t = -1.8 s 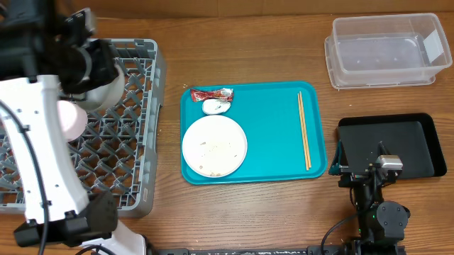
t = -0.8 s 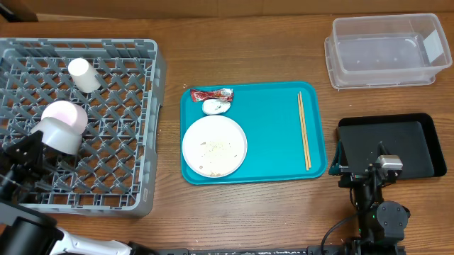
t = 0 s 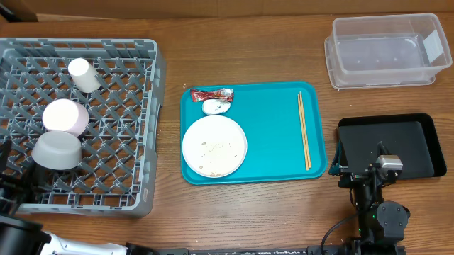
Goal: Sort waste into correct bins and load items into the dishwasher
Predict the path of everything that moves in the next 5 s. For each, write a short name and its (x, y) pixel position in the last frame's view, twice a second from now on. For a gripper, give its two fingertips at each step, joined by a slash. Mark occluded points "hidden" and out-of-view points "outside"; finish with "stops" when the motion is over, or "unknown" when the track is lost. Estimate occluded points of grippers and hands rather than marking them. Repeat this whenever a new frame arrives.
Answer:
robot's left gripper: (41, 153)/(9, 141) (5, 138)/outside (13, 101)/(13, 101) (40, 135)/(40, 135) (42, 146)/(42, 146) (50, 145)/(50, 145) (42, 129)/(42, 129) (72, 73)/(75, 58) (238, 82)/(267, 80) (285, 105)/(308, 107) (287, 107)/(304, 107)

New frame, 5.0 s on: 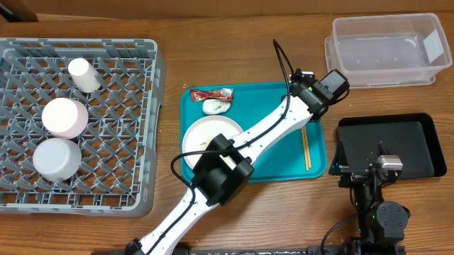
wooden chopstick: (303, 132) (303, 132) (298, 134) (293, 136) (221, 114) (144, 88) (128, 82) (131, 79) (132, 85) (137, 97) (140, 106)
robot's left gripper: (287, 107)/(304, 107) (288, 109)/(302, 110) (289, 112)/(302, 112) (292, 116)/(292, 116) (237, 83)/(237, 83) (132, 60)/(132, 60) (136, 59)/(136, 59) (136, 59)/(137, 59) (135, 70)/(135, 70) (130, 72)/(143, 69) (164, 53)/(174, 46)

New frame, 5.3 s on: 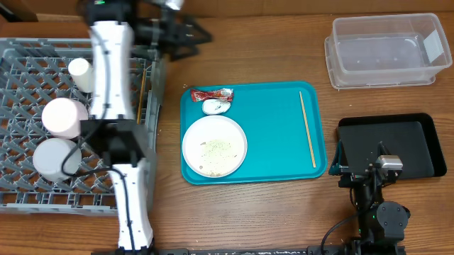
wooden chopstick: (307, 130) (307, 130) (307, 130) (306, 130) (303, 131) (276, 98) (213, 84) (141, 76) (127, 76) (128, 79) (130, 83)
robot's left gripper: (210, 53)/(223, 40) (289, 99)/(314, 103) (299, 94)/(318, 93) (297, 111)/(313, 108) (302, 115)/(303, 115) (282, 96)/(282, 96) (188, 34)/(188, 34) (130, 59)/(130, 59) (136, 66)/(136, 66) (134, 67)/(134, 67) (131, 72)/(131, 72)

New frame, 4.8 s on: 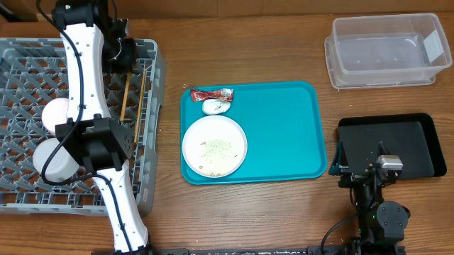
wooden chopstick: (128, 80) (134, 88) (139, 96) (141, 103) stops
robot's left gripper: (131, 70)/(131, 70) (133, 70)/(133, 70) (133, 69)/(136, 68) (128, 69)/(144, 67) (162, 68)/(181, 57) (213, 80)/(236, 78) (212, 79)/(240, 77) (220, 97)/(249, 96) (238, 116)/(266, 120) (183, 121)/(224, 121) (96, 135)/(126, 106)

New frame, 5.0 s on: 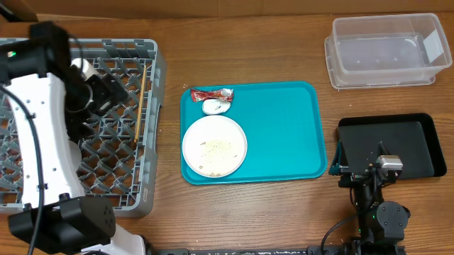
red wrapper: (211, 94) (211, 94) (211, 94) (211, 94) (211, 94) (211, 94) (211, 94) (210, 94) (207, 97) (214, 93) (221, 87)
robot's left gripper: (96, 135)/(126, 106) (85, 139)/(117, 111) stops
robot's right gripper: (340, 142)/(379, 143) (318, 151)/(348, 137) (337, 181)/(328, 154) (344, 106)/(362, 101) (226, 97)/(261, 90) (216, 78)/(248, 69) (221, 107)/(241, 94) (221, 107)/(235, 97) (225, 103)/(231, 99) (233, 92)/(233, 92) (253, 58)/(264, 54)

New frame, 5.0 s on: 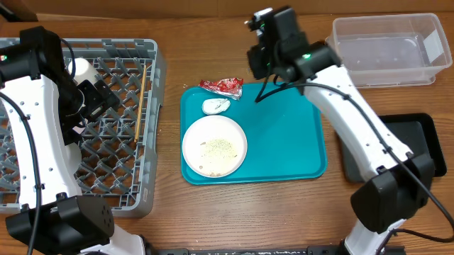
red wrapper: (221, 87) (221, 87) (221, 87) (221, 87) (221, 87) (219, 91) (238, 66) (296, 53) (362, 44) (348, 57) (348, 57)
robot's right gripper: (253, 58)/(264, 54) (226, 62)/(253, 55) (224, 79)/(250, 74) (223, 81)/(246, 77) (223, 81)/(245, 77) (234, 81)/(235, 81) (252, 54)/(252, 54) (383, 42)/(383, 42) (396, 40)/(398, 51) (380, 31)/(391, 54) (241, 47)/(270, 51)

